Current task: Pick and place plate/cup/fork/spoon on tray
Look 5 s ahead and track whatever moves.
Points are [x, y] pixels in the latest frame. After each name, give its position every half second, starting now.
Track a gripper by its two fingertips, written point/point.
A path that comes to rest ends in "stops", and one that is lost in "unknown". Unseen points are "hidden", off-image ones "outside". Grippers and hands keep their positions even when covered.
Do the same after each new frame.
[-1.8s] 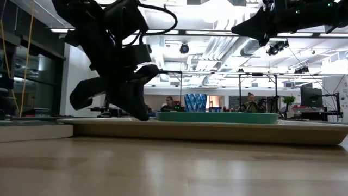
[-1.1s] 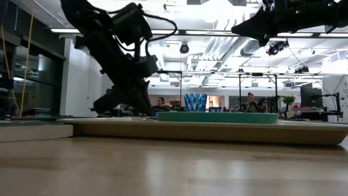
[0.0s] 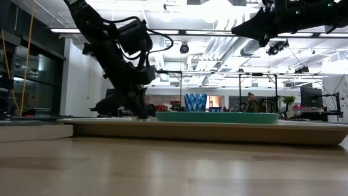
blue patterned cup: [195, 106] [195, 106] [195, 106] [195, 106] [195, 106] [195, 106] [195, 106] [205, 98] [221, 66] [267, 89] [267, 96]
robot's left gripper: [145, 118]/[145, 118] [139, 117]/[139, 117] [123, 104]/[123, 104] [129, 27]/[129, 27] [124, 35]/[124, 35] [125, 34]/[125, 34] [125, 36]/[125, 35] [125, 36]/[125, 36] stops
robot's right gripper: [231, 32]/[231, 32] [231, 32]/[231, 32] [231, 33]/[231, 33] [231, 33]/[231, 33] [224, 25]/[224, 25] [198, 79]/[203, 79] [191, 102]/[195, 101] [200, 101]/[200, 101] [217, 49]/[217, 49] [268, 83]/[268, 83] [264, 89]/[264, 89]

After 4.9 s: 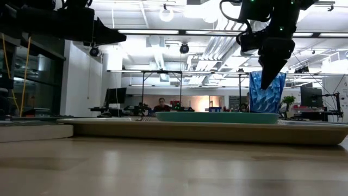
blue patterned cup: [266, 95] [267, 99] [266, 101] [265, 102] [265, 104] stops
teal plate: [217, 118] [216, 118] [212, 118] [208, 118] stops
robot's left gripper: [124, 39]/[125, 39] [124, 39]/[125, 39] [124, 39]/[125, 39] [124, 39]/[125, 39] [124, 40]/[125, 40] [124, 40]/[125, 40] [124, 40]/[125, 40] [124, 45]/[124, 45] [126, 36]/[127, 36] [133, 26]/[133, 25] [106, 27]/[106, 25]
robot's right gripper: [264, 89]/[264, 89] [265, 94]/[265, 94] [263, 95]/[263, 95] [261, 95]/[261, 95] [262, 96]/[262, 96] [261, 101]/[261, 101] [255, 96]/[255, 96] [258, 64]/[257, 67] [267, 32]/[266, 38] [268, 30]/[268, 30] [266, 33]/[266, 33]

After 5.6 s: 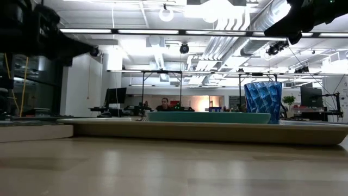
robot's left gripper: [92, 49]/[92, 49] [90, 40]/[90, 40] [90, 39]/[90, 39] [90, 44]/[90, 44] stops
robot's right gripper: [264, 35]/[264, 35] [264, 36]/[264, 36] [261, 31]/[261, 31] [266, 28]/[266, 28] [267, 39]/[267, 39] [265, 61]/[265, 61] stops

